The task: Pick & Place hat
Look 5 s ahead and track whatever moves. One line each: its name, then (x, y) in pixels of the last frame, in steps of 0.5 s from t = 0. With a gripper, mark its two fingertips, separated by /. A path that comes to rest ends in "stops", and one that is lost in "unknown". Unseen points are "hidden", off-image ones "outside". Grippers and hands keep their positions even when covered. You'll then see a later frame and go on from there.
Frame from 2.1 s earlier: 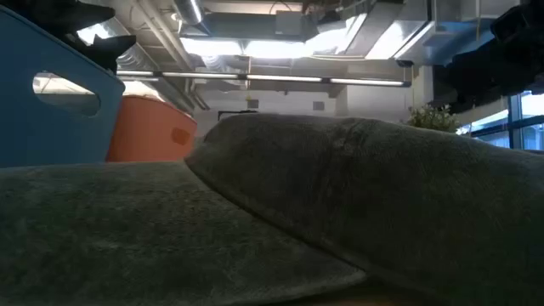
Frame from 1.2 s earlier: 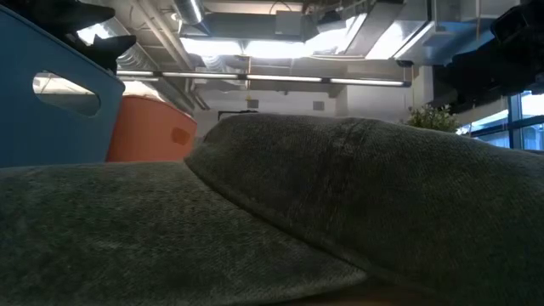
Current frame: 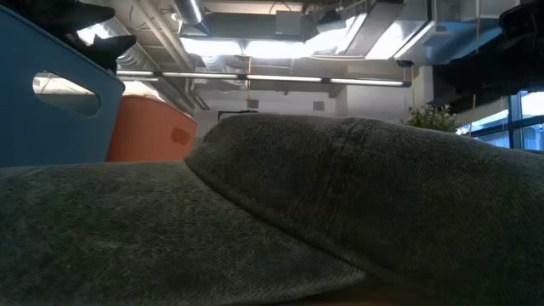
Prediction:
pink plastic basket: (136, 150) (136, 150) (136, 150) (136, 150) (137, 140) (139, 123) (140, 123) (139, 121) (136, 115) (133, 108) (137, 111)
robot's left gripper: (136, 42)/(116, 19) (136, 42)/(116, 19) (136, 42)/(116, 19) (136, 37)/(116, 13) (151, 35)/(144, 9) (201, 21)/(204, 4) (214, 5)/outside outside outside outside outside
robot's right gripper: (448, 66)/(433, 72) (441, 58)/(430, 79) (426, 59)/(422, 79) (425, 56)/(421, 76) (418, 74)/(419, 92) (418, 86)/(421, 102) (417, 87)/(421, 103) (417, 87)/(421, 103) (417, 87)/(421, 103) (417, 88)/(422, 104) (417, 92)/(422, 107)

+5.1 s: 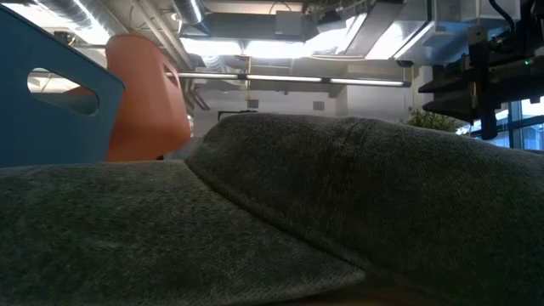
pink plastic basket: (138, 111) (151, 156) stops
beige cap: hidden hidden hidden hidden hidden hidden hidden hidden hidden (269, 107) (240, 43)
robot's left gripper: outside outside outside (249, 42)/(251, 33) (253, 124)/(255, 124) (245, 167)/(245, 167) (238, 192)/(238, 193) (236, 196)/(236, 196) (244, 173)/(244, 173) (254, 80)/(254, 80) outside
robot's right gripper: (417, 92)/(422, 107) (418, 95)/(422, 110) (418, 96)/(423, 111) (418, 96)/(423, 111) (421, 105)/(428, 118) (423, 106)/(430, 119) stops

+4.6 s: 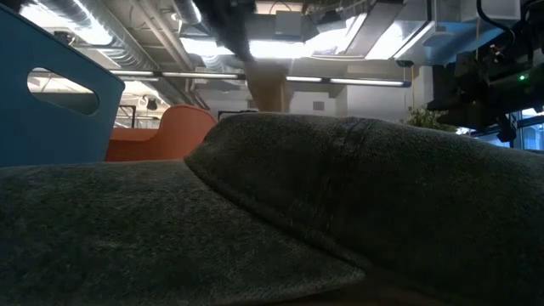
beige cap: (269, 107) (233, 27) (180, 12) (193, 29) (196, 50) (185, 79) (185, 104) (185, 109) stops
robot's left gripper: (251, 59)/(252, 59) outside outside outside outside (188, 31)/(189, 29) (194, 61)/(196, 59) (193, 66)/(197, 63) (196, 60)/(201, 53) (226, 22)/(232, 6) outside

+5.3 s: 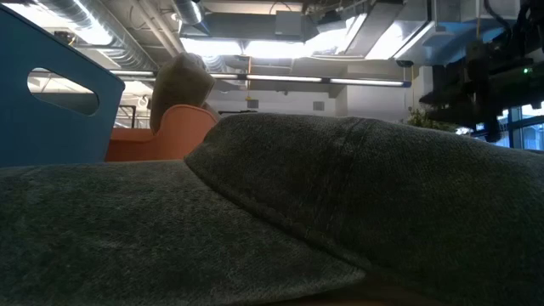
dark gray denim cap: (285, 217) (285, 217) (285, 217) (285, 217) (280, 219) (269, 217) (264, 208) (224, 129) (163, 15) hidden hidden
robot's left gripper: outside outside (233, 6)/outside outside outside outside outside outside outside outside outside
robot's right gripper: (417, 97)/(422, 111) (405, 1)/(397, 20) outside/(416, 17) (477, 69)/(441, 109) (479, 180)/(441, 198) (426, 142)/(404, 178) (419, 173)/(416, 177) (366, 21)/(365, 21) outside outside outside

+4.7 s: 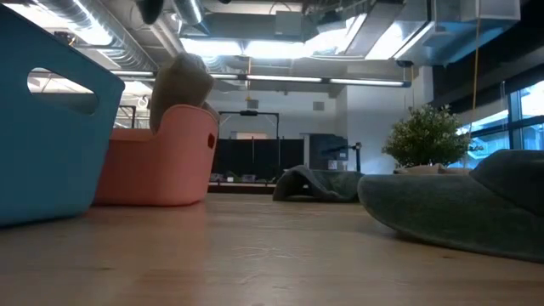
dark gray denim cap: hidden hidden hidden hidden hidden (178, 38) (56, 14) (12, 13) (36, 34) (49, 44) (59, 58)

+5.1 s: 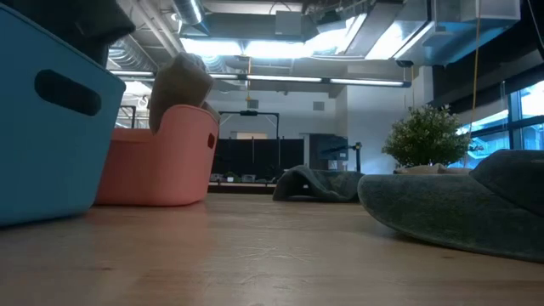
dark gray denim cap: (61, 61) (60, 66) (59, 71) stops
robot's right gripper: outside outside outside outside outside (302, 15)/(305, 40) outside outside outside outside outside

